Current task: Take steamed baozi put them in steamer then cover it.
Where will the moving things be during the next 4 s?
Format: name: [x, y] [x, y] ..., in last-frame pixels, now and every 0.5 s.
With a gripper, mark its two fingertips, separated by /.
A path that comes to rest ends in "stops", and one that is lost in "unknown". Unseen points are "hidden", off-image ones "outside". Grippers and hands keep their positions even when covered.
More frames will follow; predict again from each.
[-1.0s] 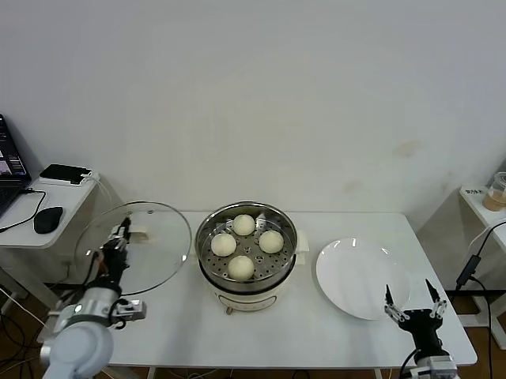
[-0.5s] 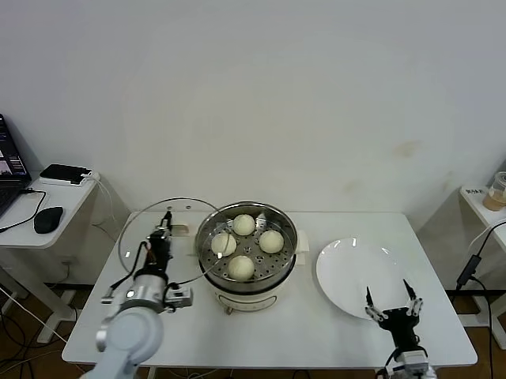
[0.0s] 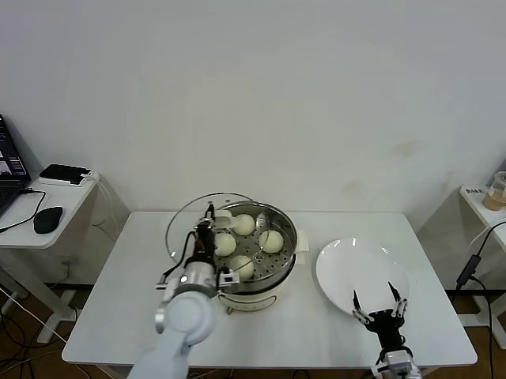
glass lid with cream handle: [217, 234] [229, 237] [240, 240] [246, 242] stops
robot's left gripper: [208, 205]/[208, 207] [237, 205]/[237, 207] [241, 209]/[241, 211] [244, 213]/[244, 215] [242, 209]/[244, 218] [235, 208]/[240, 230] [203, 218]/[223, 240] [138, 251]/[177, 258] [115, 280]/[154, 280]
robot's right gripper: [389, 282]/[356, 290] [386, 285]/[354, 292] [384, 285]/[352, 293] [383, 285]/[351, 293] [380, 285]/[349, 294] [380, 287]/[349, 295] [380, 291]/[349, 299] [380, 294]/[348, 303] [372, 303]/[340, 312]

